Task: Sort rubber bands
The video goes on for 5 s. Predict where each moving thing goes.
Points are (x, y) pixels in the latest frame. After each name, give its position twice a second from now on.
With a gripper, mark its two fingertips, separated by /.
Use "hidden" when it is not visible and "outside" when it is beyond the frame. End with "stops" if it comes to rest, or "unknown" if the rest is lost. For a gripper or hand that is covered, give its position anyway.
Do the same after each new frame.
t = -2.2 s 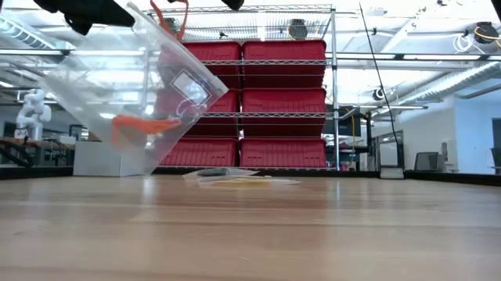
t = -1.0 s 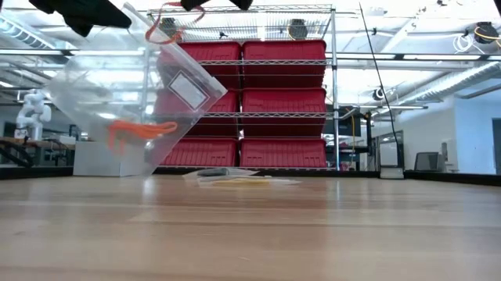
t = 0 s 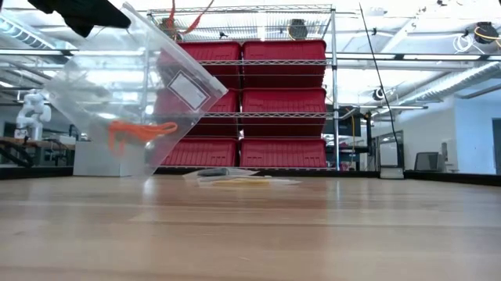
clear zip bag with orange rubber bands: (135, 91) (135, 89) (137, 86) (137, 84) (136, 84) (136, 84) (137, 83) (137, 82) (137, 81) (135, 80) (150, 81)
orange rubber band: (188, 9) (186, 11) (187, 11) (187, 12) (186, 11) (190, 16) (186, 24) (175, 32) (165, 40) (162, 43) (168, 51)
robot's left gripper: (129, 24)/(129, 24) (130, 22)/(130, 22) (131, 14)/(131, 14) (129, 14)/(129, 14) (125, 11)/(125, 11) (128, 12)/(128, 12) (128, 12)/(128, 12) (130, 12)/(130, 12) (133, 6)/(133, 6) stops
robot's right gripper: outside outside outside (199, 0)/(199, 0) (204, 9)/(204, 9) (209, 8)/(209, 8) (217, 31)/(217, 31) (191, 11)/(191, 11) (171, 23)/(171, 23) (163, 16)/(164, 18) (161, 12)/(170, 24)

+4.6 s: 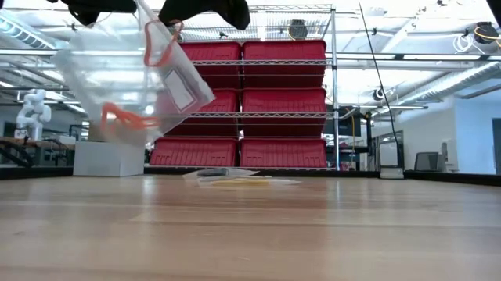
clear zip bag with orange rubber bands: (135, 80) (154, 82) (152, 82) (149, 81) (147, 81) (149, 78) (137, 64) (167, 69) (224, 97) (276, 121) (301, 156)
orange rubber band: (161, 43) (170, 53) (176, 65) (181, 77) (185, 84) (186, 81) (160, 69) (188, 86) (255, 123) (312, 153) (345, 177)
robot's left gripper: (136, 7)/(136, 7) (136, 7)/(136, 7) (136, 7)/(136, 7) (135, 8)/(135, 8) (135, 9)/(135, 9) (135, 7)/(135, 7) outside outside (149, 6)/outside (148, 16)/(148, 9) (147, 18)/(148, 11)
robot's right gripper: (165, 19)/(166, 21) (160, 7)/(172, 22) (261, 7)/(266, 20) (283, 118)/(285, 118) (245, 96)/(246, 99) (226, 69)/(236, 82) (204, 23)/(205, 25) (200, 22)/(201, 23) (302, 25)/(302, 25) (366, 50)/(366, 50) (253, 47)/(262, 68)

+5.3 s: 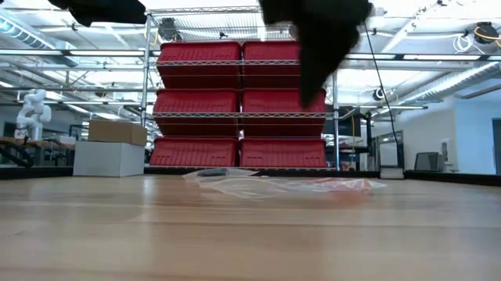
clear zip bag with orange rubber bands: (291, 187) (291, 187) (151, 189) (90, 190) (90, 190) (94, 183) (212, 116) (227, 23) (223, 23) (221, 23) (221, 31)
orange rubber band: (343, 186) (343, 186) (150, 190) (33, 193) (33, 193) (35, 195) (180, 155) (192, 41) (192, 42) (193, 42) (190, 50)
robot's left gripper: (147, 18)/(146, 10) (146, 21)/(144, 13) (146, 20)/(144, 13) (146, 21)/(144, 13) (146, 21)/(144, 13) (147, 16)/(146, 9) (144, 5)/outside outside outside outside outside
robot's right gripper: (301, 106)/(301, 107) (384, 177)/(384, 177) (300, 159)/(300, 159) (210, 117)/(212, 119) (146, 160)/(165, 166) (147, 170)/(149, 170) (212, 58)/(212, 58) outside outside outside outside

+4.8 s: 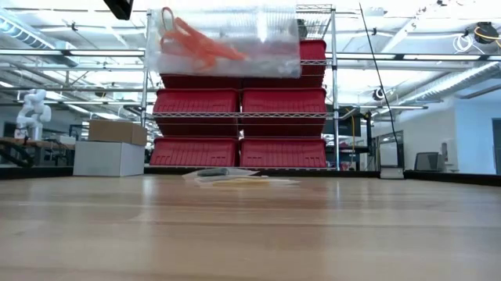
clear zip bag with orange rubber bands: (222, 22) (219, 44) (217, 45) (213, 48) (207, 54) (200, 60) (198, 59) (195, 71) (163, 134) (117, 186) (117, 186)
orange rubber band: (194, 41) (184, 64) (182, 66) (178, 68) (165, 70) (153, 72) (152, 72) (151, 86) (131, 152) (105, 187) (104, 187)
robot's left gripper: outside outside outside outside outside outside outside outside (176, 29)/(174, 21) (161, 20)/(159, 10) (137, 93)/(137, 93)
robot's right gripper: outside outside outside outside outside outside (268, 15)/(268, 15) (296, 25)/(296, 26) (305, 28)/(306, 38) (225, 97)/(228, 99) (255, 160)/(255, 160)

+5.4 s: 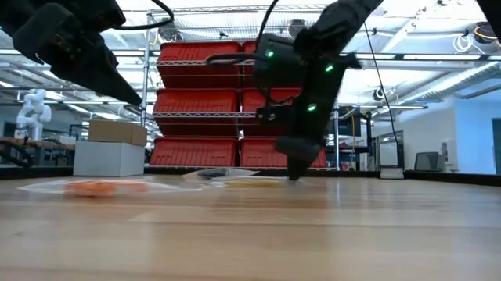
clear zip bag with orange rubber bands: (117, 187) (138, 188) (138, 188) (100, 184) (92, 183) stops
orange rubber band: (103, 187) (82, 189) (82, 189) (72, 185) (70, 184) (77, 183) stops
clear zip bag with yellow rubber bands: (257, 183) (337, 189) (337, 189) (337, 189) (337, 189) (337, 189) (337, 189) (304, 187) (255, 187) stops
robot's left gripper: (141, 103)/(141, 103) (137, 112)/(137, 112) (154, 178)/(154, 178) (111, 181)/(111, 181) (127, 150)/(127, 150) (120, 181)/(120, 181) (121, 162)/(121, 162) (130, 166)/(130, 166) (133, 160)/(133, 160) (138, 135)/(138, 135) (139, 134)/(139, 134)
robot's right gripper: (296, 192)/(296, 192) (366, 176)/(366, 176) (348, 139)/(348, 139) (360, 140)/(360, 140) (294, 160)/(294, 160) (255, 172)/(255, 172) (290, 163)/(290, 163) (259, 189)/(259, 189) (226, 137)/(227, 137) (253, 156)/(258, 152) (254, 174)/(258, 170)

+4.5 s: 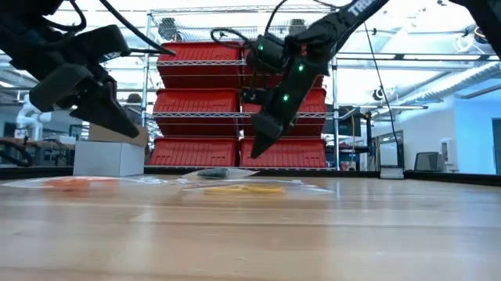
clear zip bag with black rubber bands: (219, 173) (219, 173) (219, 173) (219, 173) (219, 173) (220, 174) (254, 173) (307, 174) (362, 174) (409, 178) (435, 182)
robot's right gripper: (253, 156)/(258, 152) (254, 174)/(258, 170) (262, 174)/(262, 174) (257, 172)/(257, 166) (253, 170)/(253, 166) (257, 178)/(257, 177) (290, 172)/(290, 172) (363, 156)/(363, 156) (409, 146)/(409, 146) (480, 164)/(480, 164) (491, 137)/(484, 133)

